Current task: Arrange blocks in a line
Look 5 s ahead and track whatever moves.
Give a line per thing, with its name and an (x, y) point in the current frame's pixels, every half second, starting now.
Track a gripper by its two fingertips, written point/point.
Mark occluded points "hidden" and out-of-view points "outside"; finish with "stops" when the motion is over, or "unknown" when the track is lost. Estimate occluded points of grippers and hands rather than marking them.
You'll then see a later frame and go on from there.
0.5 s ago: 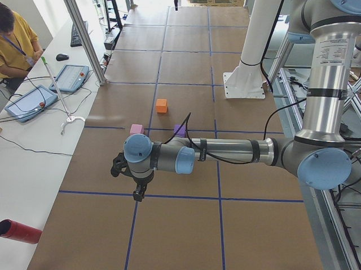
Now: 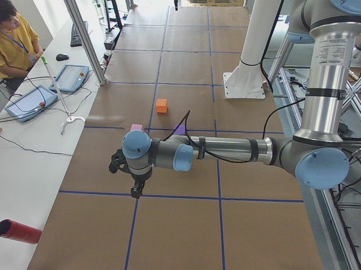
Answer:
orange block: (162, 106) (162, 106) (162, 106) (162, 106) (162, 106) (162, 106) (158, 107) (156, 111) (156, 125) (157, 132) (159, 132)
left gripper: (135, 198)/(139, 193) (140, 165)/(143, 160) (144, 131)/(147, 127) (149, 107)/(151, 104) (155, 109)/(157, 105) (161, 111)/(162, 106) (158, 113)/(159, 107) (156, 117)/(157, 111) (156, 131)/(157, 125) (155, 138)/(157, 131) (148, 145)/(152, 137)

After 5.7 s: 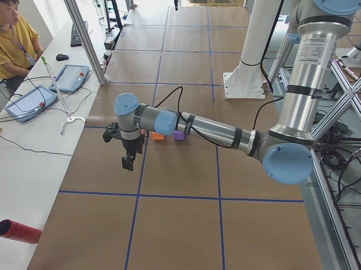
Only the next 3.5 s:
left gripper: (127, 170)/(134, 159) (133, 184)/(139, 175) (139, 197)/(143, 191) (139, 199)/(143, 194) stops

